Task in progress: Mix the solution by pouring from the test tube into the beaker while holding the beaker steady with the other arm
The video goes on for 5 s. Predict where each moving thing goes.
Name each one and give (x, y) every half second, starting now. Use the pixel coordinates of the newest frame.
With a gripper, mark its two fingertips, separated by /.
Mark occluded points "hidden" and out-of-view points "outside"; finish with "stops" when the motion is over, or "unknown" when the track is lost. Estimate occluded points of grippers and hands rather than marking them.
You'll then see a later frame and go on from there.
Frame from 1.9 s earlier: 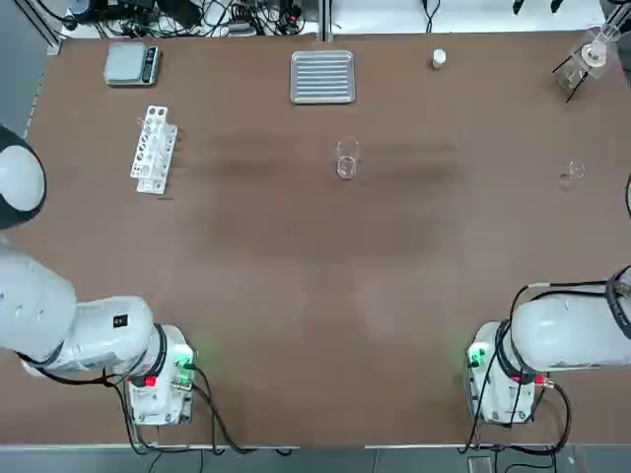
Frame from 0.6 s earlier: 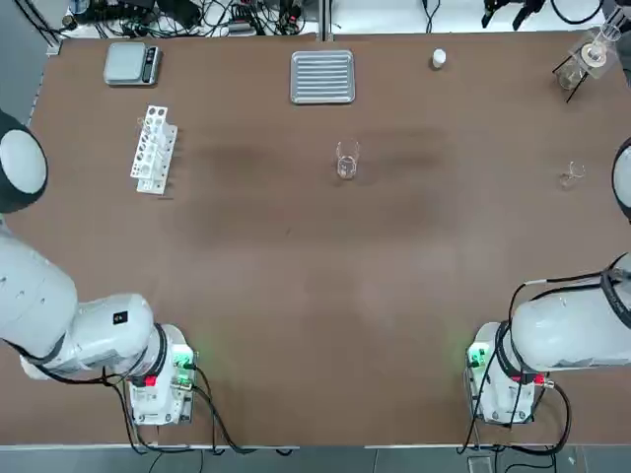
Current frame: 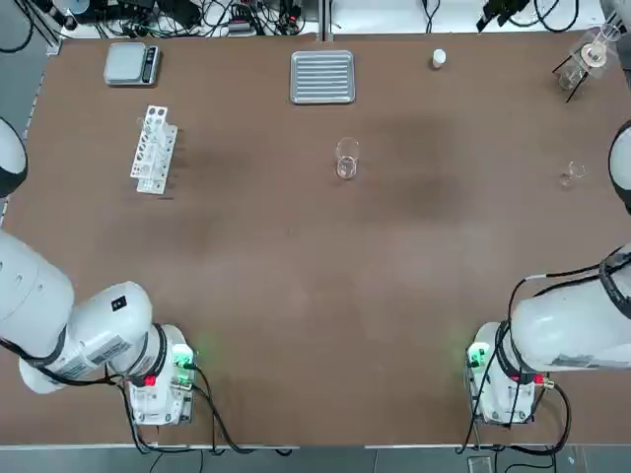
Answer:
left gripper: (67, 26)/(75, 19) (49, 50)/(57, 39) (78, 87)/(86, 65) (103, 109)/(111, 84) (124, 126)/(132, 100) (138, 132)/(145, 107) (143, 133)/(149, 111) (147, 133)/(152, 114) (151, 133)/(155, 117) stops
right gripper: (478, 32)/(500, 26) (466, 48)/(471, 41) (442, 90)/(441, 68) (410, 112)/(408, 88) (397, 134)/(395, 108) (387, 153)/(386, 125) (379, 160)/(378, 131) (370, 164)/(371, 135) (362, 169)/(363, 139) (359, 173)/(360, 145) (355, 178)/(357, 150)

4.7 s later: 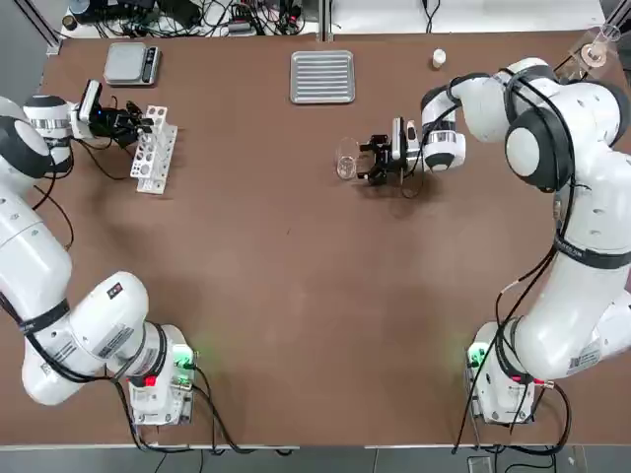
clear glass test tube: (153, 137) (152, 134) (151, 130) (149, 126) (147, 122) (145, 116) (143, 108) (154, 101) (166, 94) (185, 94) (203, 94)
left gripper: (152, 130)/(154, 122) (149, 127)/(151, 119) (147, 123)/(149, 115) (145, 119)/(147, 111) (144, 115)/(146, 107) (142, 109)/(144, 101) (139, 102)/(141, 94) (151, 93)/(154, 85) (164, 85)/(167, 77) (183, 85)/(187, 77) (203, 86)/(207, 78)
right gripper: (357, 175)/(359, 148) (354, 179)/(356, 151) (351, 183)/(354, 154) (349, 184)/(352, 156) (347, 185)/(350, 157) stops

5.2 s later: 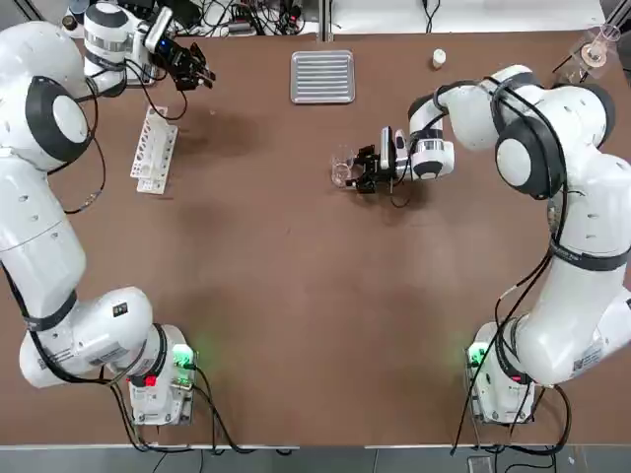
clear glass test tube: (211, 94) (237, 97) (264, 101) (290, 104) (300, 117) (306, 120) (309, 123) (312, 127) (313, 132) (313, 137) (312, 138)
left gripper: (211, 86)/(215, 78) (239, 91)/(243, 83) (266, 96)/(271, 88) (294, 101)/(299, 93) (305, 116)/(311, 107) (312, 120)/(318, 111) (317, 122)/(322, 113) (321, 125)/(325, 117) (323, 131)/(327, 122) (325, 137)/(328, 129) (325, 140)/(328, 132)

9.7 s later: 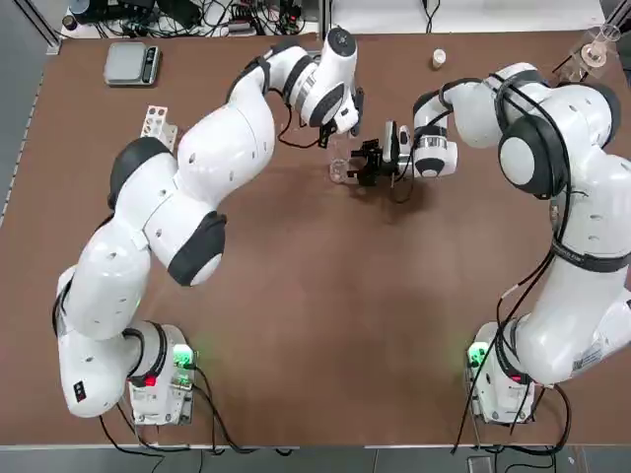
clear glass test tube: (317, 137) (318, 136) (318, 136) (319, 135) (320, 138) (322, 137) (320, 132) (301, 99) (265, 65) (226, 58) (205, 70)
left gripper: (322, 148)/(327, 139) (322, 147)/(327, 138) (322, 146)/(327, 138) (322, 146)/(328, 138) (326, 149)/(331, 140) (327, 149)/(333, 140) (326, 142)/(331, 134) (309, 109)/(311, 100) (278, 73)/(281, 63) (237, 61)/(241, 52) (213, 73)/(218, 64)
right gripper: (347, 173)/(351, 154) (347, 173)/(351, 154) (346, 173)/(350, 154) (346, 173)/(350, 154) (346, 173)/(350, 154) (346, 173)/(350, 154) (346, 172)/(350, 152) (347, 171)/(350, 149) (347, 171)/(351, 147) (349, 171)/(353, 144) (351, 166)/(356, 140)

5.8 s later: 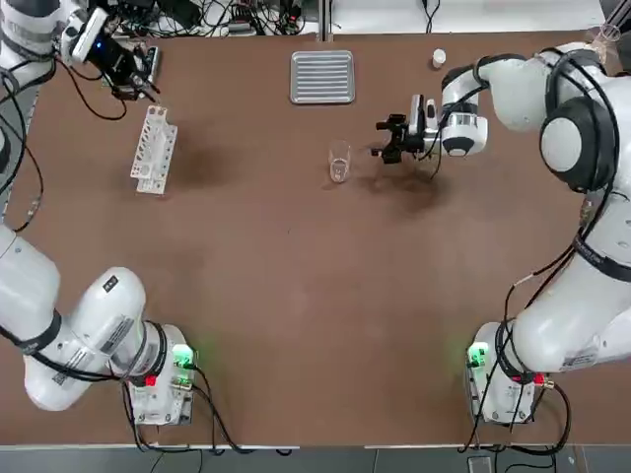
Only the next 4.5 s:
clear glass test tube: (154, 106) (143, 117) (132, 128) (134, 131) (134, 131) (135, 130) (135, 128) (139, 129) (142, 129) (144, 131)
left gripper: (155, 102)/(160, 93) (142, 111)/(146, 101) (129, 120)/(133, 109) (131, 124)/(134, 113) (131, 123)/(134, 112) (131, 122)/(134, 111) (131, 120)/(134, 110) (134, 121)/(137, 110) (136, 120)/(139, 109) (139, 123)/(142, 113)
right gripper: (371, 152)/(376, 126) (384, 134)/(389, 110) (397, 117)/(403, 95) (408, 98)/(417, 76) (424, 77)/(438, 61) (441, 56)/(460, 47) (458, 36)/(483, 32) (480, 20)/(508, 18) (486, 1)/(512, 2) outside

